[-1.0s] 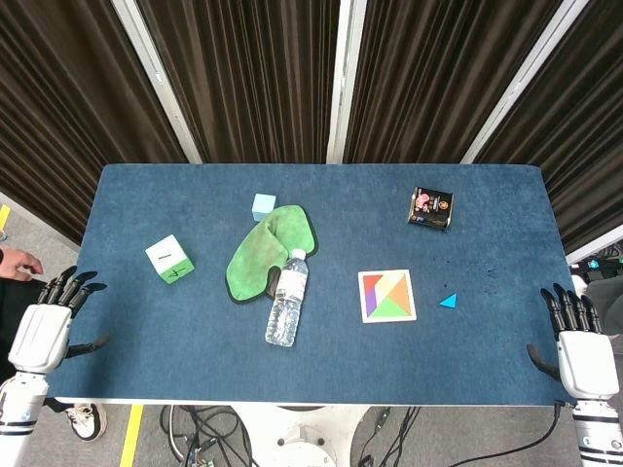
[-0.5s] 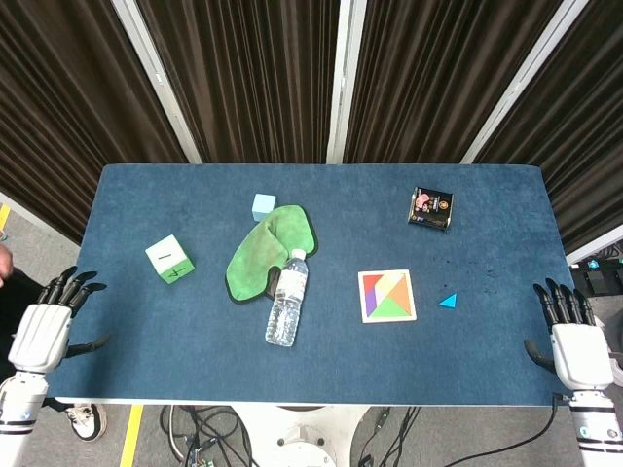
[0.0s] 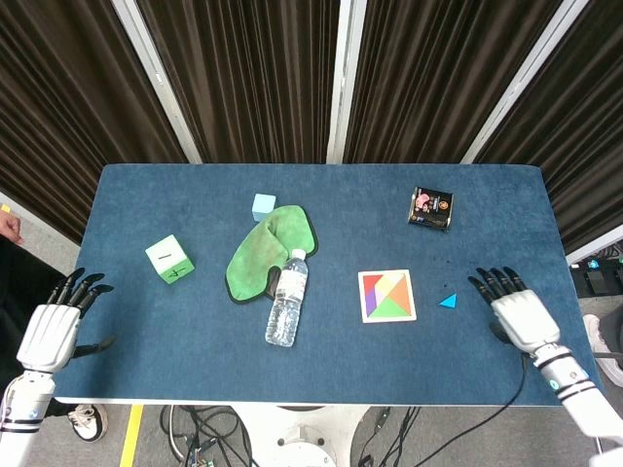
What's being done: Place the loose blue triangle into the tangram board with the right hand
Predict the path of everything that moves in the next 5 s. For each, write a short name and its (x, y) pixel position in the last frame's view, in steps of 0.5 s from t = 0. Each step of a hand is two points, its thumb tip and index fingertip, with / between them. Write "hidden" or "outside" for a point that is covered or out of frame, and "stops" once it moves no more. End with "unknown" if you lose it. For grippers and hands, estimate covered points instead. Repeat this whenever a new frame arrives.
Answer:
blue triangle piece: (449, 302) (449, 302) (449, 302) (449, 302) (449, 302) (449, 302) (449, 304) (446, 298) (440, 282) (430, 275) (406, 279)
right robot hand: (491, 324)/(468, 277) (475, 319)/(449, 279) (465, 316)/(439, 277) (458, 312)/(438, 286) (457, 309)/(441, 291) (456, 308)/(444, 295) (455, 309)/(445, 296) (452, 303)/(442, 290) (447, 287)/(437, 274) (437, 283)/(427, 268) (410, 288)/(404, 272)

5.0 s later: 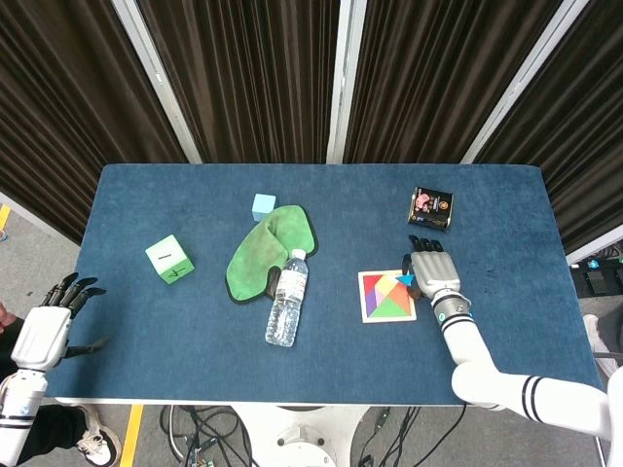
right robot hand: (410, 288)/(404, 272) (402, 290)/(399, 274) (398, 286)/(397, 270) (400, 285)/(400, 270) (397, 284)/(397, 270) (396, 285)/(395, 270) (396, 285)/(395, 270) (396, 286)/(394, 267) (387, 282)/(384, 259) (391, 291)/(387, 275) (392, 292)/(388, 278)

